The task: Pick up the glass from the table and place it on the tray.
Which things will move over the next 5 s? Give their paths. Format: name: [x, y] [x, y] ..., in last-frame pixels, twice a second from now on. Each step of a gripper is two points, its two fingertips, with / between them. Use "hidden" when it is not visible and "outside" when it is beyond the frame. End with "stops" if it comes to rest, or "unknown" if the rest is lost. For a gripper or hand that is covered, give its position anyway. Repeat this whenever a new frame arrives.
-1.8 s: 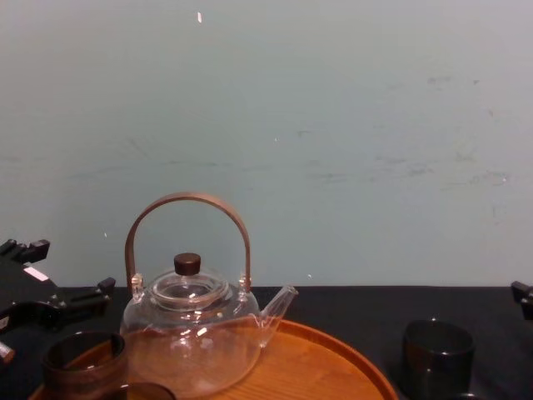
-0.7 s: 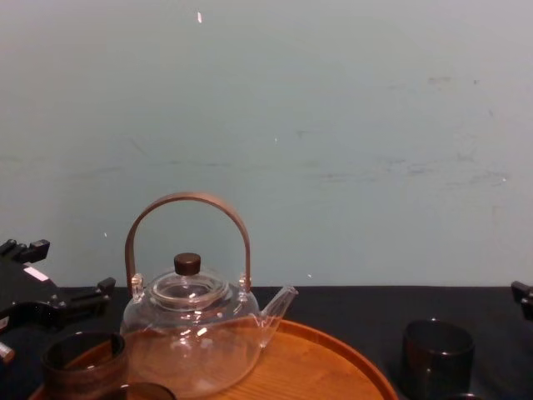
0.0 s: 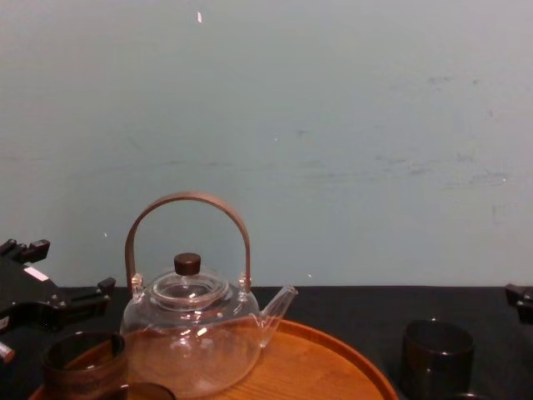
right gripper: [509, 292]/[531, 257] [513, 308]/[531, 272] outside outside outside outside outside [464, 398]/[496, 398] [449, 398]/[487, 398] [447, 398]/[487, 396] [450, 398]/[489, 390]

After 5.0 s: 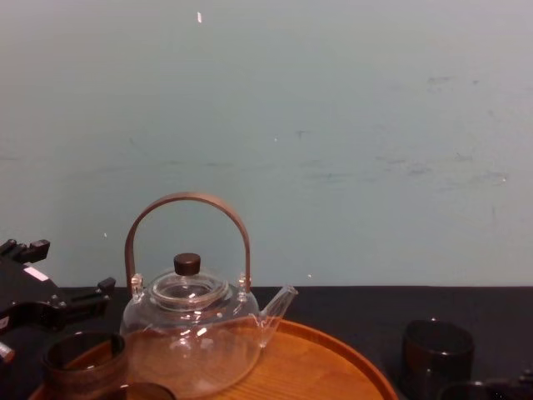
smoky glass cup: [468, 398] [426, 372] [383, 343] [318, 363] [293, 398] stops
right gripper: [450, 398]/[489, 390] [409, 372]/[444, 341] [369, 343]/[400, 292] [299, 367]/[332, 311] [270, 398]/[306, 351] [263, 398]/[298, 383] [265, 398]/[300, 389] [275, 398]/[311, 387] [285, 398]/[322, 385] [296, 398]/[333, 383] [368, 392]/[408, 367]

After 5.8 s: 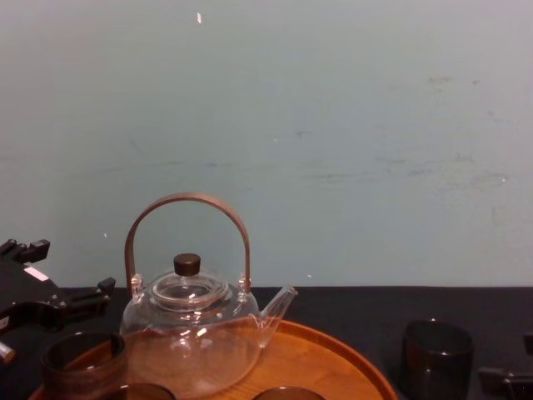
smoky glass cup: [437, 363] [437, 363] [437, 363] [437, 363] [437, 363] [437, 363] [436, 363] [438, 337] [423, 310] [378, 298] [338, 321]
right gripper: [483, 380]/[528, 343] [462, 372]/[510, 341] [429, 371]/[478, 341] [416, 362]/[460, 335] [405, 362]/[450, 333] [406, 361]/[451, 333] [406, 360]/[450, 333] [412, 334]/[454, 306] [400, 308]/[439, 278] [355, 298]/[392, 263] [316, 321]/[352, 284]

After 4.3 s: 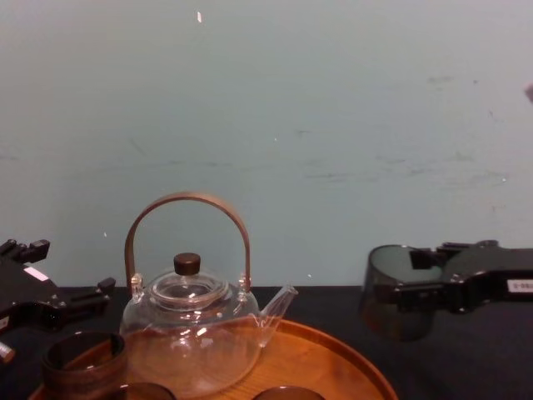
smoky glass cup: [400, 292] [346, 306] [328, 343] [327, 365] [329, 370] stops
right gripper: [377, 293]/[414, 259] [322, 306]/[359, 270] [306, 345]/[341, 306] [304, 370]/[339, 331] [303, 376]/[340, 336] [304, 383]/[344, 339] [304, 383]/[345, 339] [325, 375]/[369, 330] [390, 371]/[421, 323] [439, 333]/[485, 292] [475, 321]/[525, 282]

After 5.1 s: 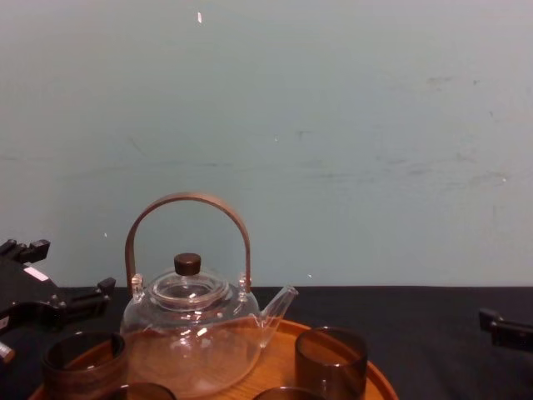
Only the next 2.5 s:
right gripper: [482, 318]/[531, 280] [481, 329]/[531, 290] stops

